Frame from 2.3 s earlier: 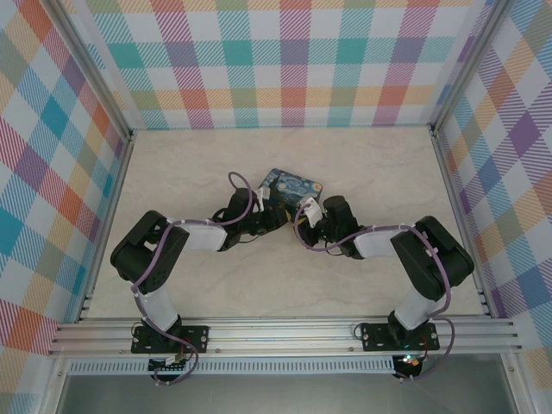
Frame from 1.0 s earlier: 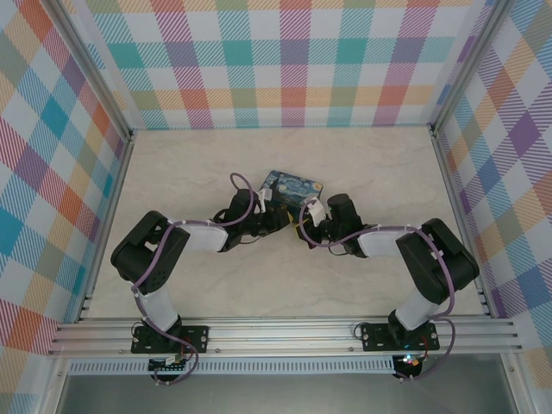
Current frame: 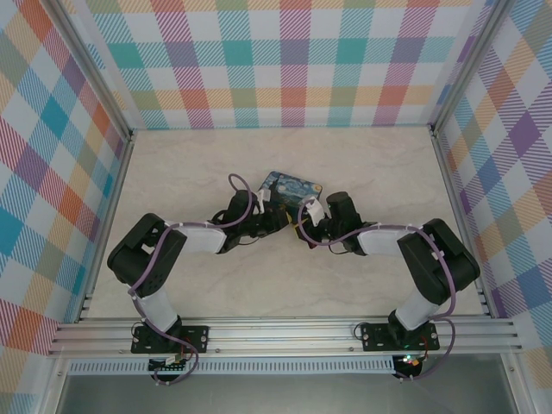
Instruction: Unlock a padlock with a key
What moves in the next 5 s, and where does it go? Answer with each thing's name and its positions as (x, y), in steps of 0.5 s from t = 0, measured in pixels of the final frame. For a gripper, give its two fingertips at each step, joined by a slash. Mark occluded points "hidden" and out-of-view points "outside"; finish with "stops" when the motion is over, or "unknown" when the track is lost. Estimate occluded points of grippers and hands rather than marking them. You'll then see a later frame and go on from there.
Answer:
robot's left gripper: (287, 219)/(290, 218) (287, 219)/(290, 218) (287, 220)/(290, 218) (286, 219)/(289, 217) (286, 217)/(290, 216) (287, 216)/(290, 215) (287, 215)/(290, 214) (287, 213)/(290, 212) (286, 220)/(293, 217) (267, 220)/(278, 213) (263, 210)/(269, 201)
robot's right gripper: (296, 226)/(296, 226) (297, 224)/(297, 224) (297, 223)/(297, 223) (294, 222)/(294, 222) (295, 220)/(296, 220) (293, 221)/(294, 221) (292, 219)/(293, 219) (292, 213)/(292, 213) (294, 218)/(294, 218) stops

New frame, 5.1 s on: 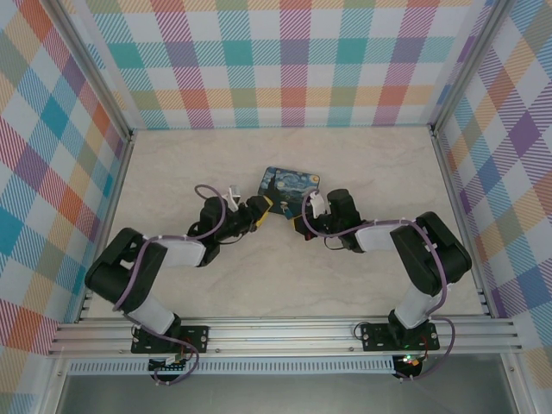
robot's left gripper: (266, 209)/(271, 200) (282, 215)/(286, 208) (288, 214)/(291, 208) stops
robot's right gripper: (294, 219)/(294, 218) (293, 217)/(293, 217) (293, 218)/(293, 218) (292, 217)/(293, 217) (292, 217)/(296, 217) (306, 214)/(317, 209) (305, 222)/(320, 205) (306, 230)/(311, 214) (298, 224)/(301, 215) (296, 220)/(298, 216) (297, 216)/(298, 215)

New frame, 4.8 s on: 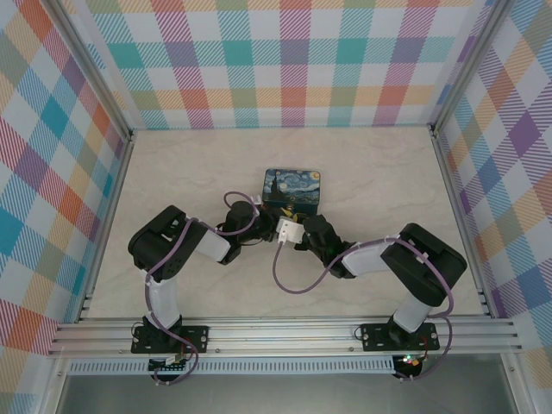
Starry Night tin box: (292, 191) (290, 190) (290, 190) (291, 193) (292, 195) (294, 199) (293, 199) (292, 200) (292, 200) (288, 205) (287, 206)
small blue padlock: (291, 210) (289, 209) hidden (296, 212) (300, 215) (304, 219) (305, 220) (306, 220) (306, 220) (308, 223) (305, 226)
robot's left gripper: (290, 213)/(290, 213) (290, 212)/(290, 212) (291, 209)/(291, 209) (292, 216)/(294, 212) (282, 214)/(289, 204) (252, 205)/(266, 194) (239, 183)/(263, 175) (256, 192)/(278, 187) (254, 200)/(275, 196) (253, 218)/(274, 213) (253, 218)/(274, 212)
robot's right gripper: (297, 219)/(298, 215) (297, 215)/(298, 215) (299, 213)/(299, 213) (301, 221)/(302, 220) (306, 223)/(306, 223) (310, 222)/(310, 222) (311, 223)/(311, 224) (312, 223)/(312, 223) (314, 225)/(314, 225) (317, 230)/(317, 231) (316, 228)/(321, 232)

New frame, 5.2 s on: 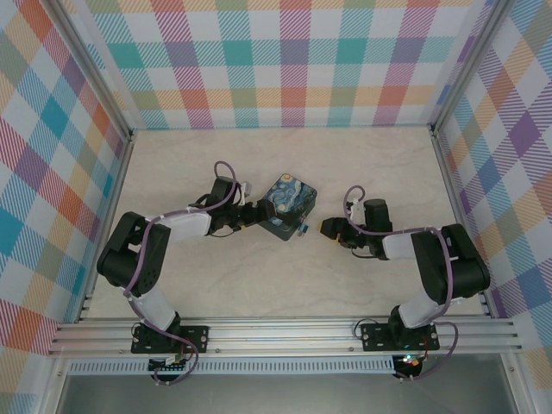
robot's right gripper: (320, 227)/(329, 231) (313, 221)/(320, 224) (308, 217)/(313, 220) (303, 215)/(307, 217) (302, 217)/(304, 219) (303, 218)/(305, 219) (304, 216)/(309, 218) (300, 213)/(306, 214) (299, 213)/(303, 214) stops

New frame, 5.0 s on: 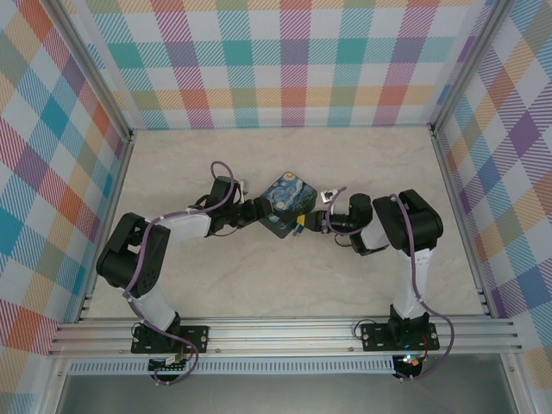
Starry Night tin box: (286, 204) (286, 205) (286, 206) (285, 207) (283, 209) (282, 210) (279, 209) (273, 203) stops
small blue padlock: (299, 227) (300, 228) (301, 228) (302, 228) (304, 227) (306, 222) (310, 219) (317, 239) (318, 257) (321, 266) (321, 266)
small metal key: (296, 235) (298, 236) (300, 237) (302, 238) (304, 236) (305, 232) (309, 228) (317, 250) (319, 268) (320, 274) (320, 274)
robot's left gripper: (255, 214)/(271, 209) (255, 214)/(270, 209) (254, 214)/(269, 209) (253, 214)/(268, 209) (254, 221)/(270, 216) (255, 226)/(273, 220) (250, 226)/(269, 219) (233, 212)/(253, 203) (220, 200)/(244, 191) (208, 199)/(233, 190) (179, 199)/(208, 190)
robot's right gripper: (298, 216)/(302, 215) (299, 218)/(302, 218) (301, 218)/(301, 218) (303, 218)/(303, 218) (308, 216)/(308, 216) (311, 212)/(311, 212) (315, 201)/(315, 201) (323, 219)/(323, 219) (320, 251)/(321, 251) (322, 249)/(334, 251) (346, 213)/(374, 215)

